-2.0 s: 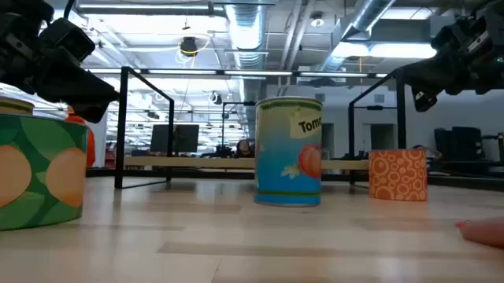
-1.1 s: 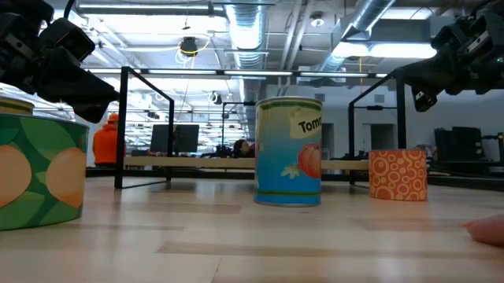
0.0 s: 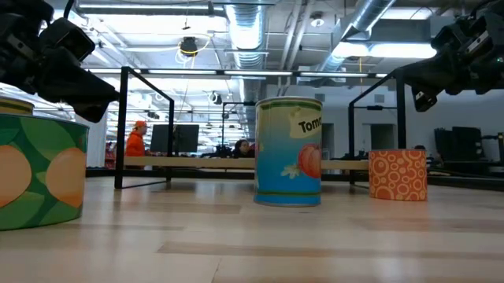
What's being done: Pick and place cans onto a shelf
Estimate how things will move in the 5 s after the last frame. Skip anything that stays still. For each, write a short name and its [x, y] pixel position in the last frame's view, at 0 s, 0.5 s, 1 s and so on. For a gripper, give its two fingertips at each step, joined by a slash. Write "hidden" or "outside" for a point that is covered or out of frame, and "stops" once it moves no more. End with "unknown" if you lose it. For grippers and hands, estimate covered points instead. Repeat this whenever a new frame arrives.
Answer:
robot's left gripper: [118, 95]/[113, 92] [128, 93]/[125, 90] outside outside outside outside outside [109, 24]/[107, 20] [56, 74]/[53, 66] [25, 107]/[17, 96] [15, 126]/[4, 119]
robot's right gripper: [394, 71]/[392, 73] [394, 71]/[392, 73] [405, 15]/[403, 18] outside outside outside outside outside [418, 5]/[415, 8] stops

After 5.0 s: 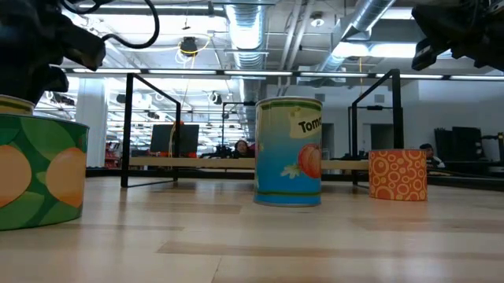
orange green beans can: [2, 149] [31, 126] [157, 68] [239, 83] [247, 130] [213, 131] [201, 133] [194, 134] stops
robot's left gripper: [15, 126]/[4, 119] [41, 82]/[41, 82] [153, 7]/[153, 7] [232, 67]/[232, 67] [246, 109]/[246, 109] [208, 119]/[208, 119] [195, 118]/[195, 118] [192, 117]/[192, 117] stops
robot's right gripper: [418, 6]/[414, 9] [418, 6]/[414, 9] outside/[418, 1] outside outside outside outside stops

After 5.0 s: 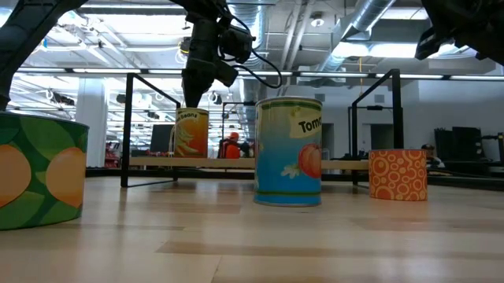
blue tomato can: [288, 152] [288, 152] [288, 152] [288, 152] [288, 152] [290, 152] [285, 148] [248, 127] [212, 106] [188, 116] [178, 124]
robot's left gripper: [190, 116]/[190, 116] [217, 80]/[220, 77] [223, 13]/[222, 0] [175, 35]/[170, 31] [208, 72]/[200, 68] [288, 96]/[288, 92] [287, 121]/[286, 117] [245, 101]/[245, 101] [213, 67]/[213, 67] [188, 90]/[188, 90] [186, 101]/[186, 101]

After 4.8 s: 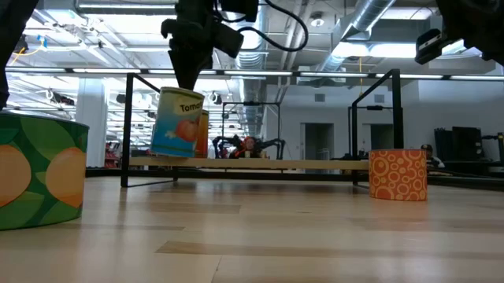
robot's left gripper: [185, 100]/[185, 100] [186, 101]/[186, 101] [185, 100]/[184, 101] [173, 75]/[172, 71] [169, 105]/[167, 105] [161, 91]/[159, 90] [193, 34]/[190, 33] outside [144, 26]/[143, 26] [154, 30]/[153, 30] [155, 29]/[154, 29]
robot's right gripper: outside outside outside outside outside outside outside outside outside outside [425, 58]/[424, 58]

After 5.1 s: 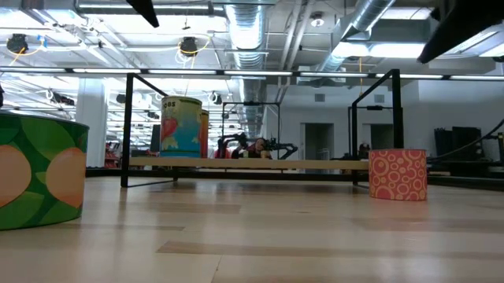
green pears can: hidden hidden hidden hidden hidden hidden hidden [468, 151] [436, 152] [428, 152] [366, 152]
robot's left gripper: [157, 28]/[157, 28] [160, 27]/[160, 27] [160, 27]/[160, 27] [160, 27]/[160, 27] [160, 27]/[159, 27] [160, 27]/[160, 27] [160, 27]/[160, 27] [168, 25]/[168, 25] [171, 32]/[172, 32] stops
robot's right gripper: [414, 63]/[414, 63] [392, 76]/[392, 76] [391, 84]/[391, 84] [388, 85]/[388, 85] [392, 85]/[391, 85] outside outside outside outside outside outside

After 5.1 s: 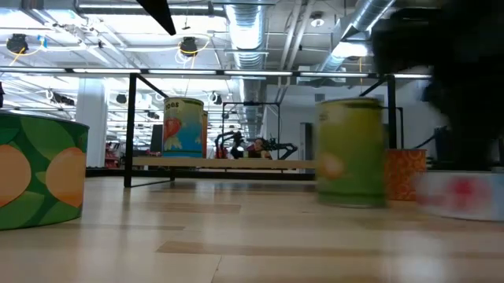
green pears can: [350, 153] [339, 153] [328, 153] stops
flat salmon can: [466, 195] [436, 193] [406, 192] stops
wide green peach can: [16, 171] [16, 171] [16, 171] [16, 171] [16, 171] [16, 171] [31, 171] [47, 170] [62, 169] stops
robot's left gripper: [173, 35]/[173, 36] [171, 36]/[171, 35] outside outside outside outside outside outside stops
robot's right gripper: [452, 179]/[451, 179] outside outside outside outside outside outside outside outside outside outside

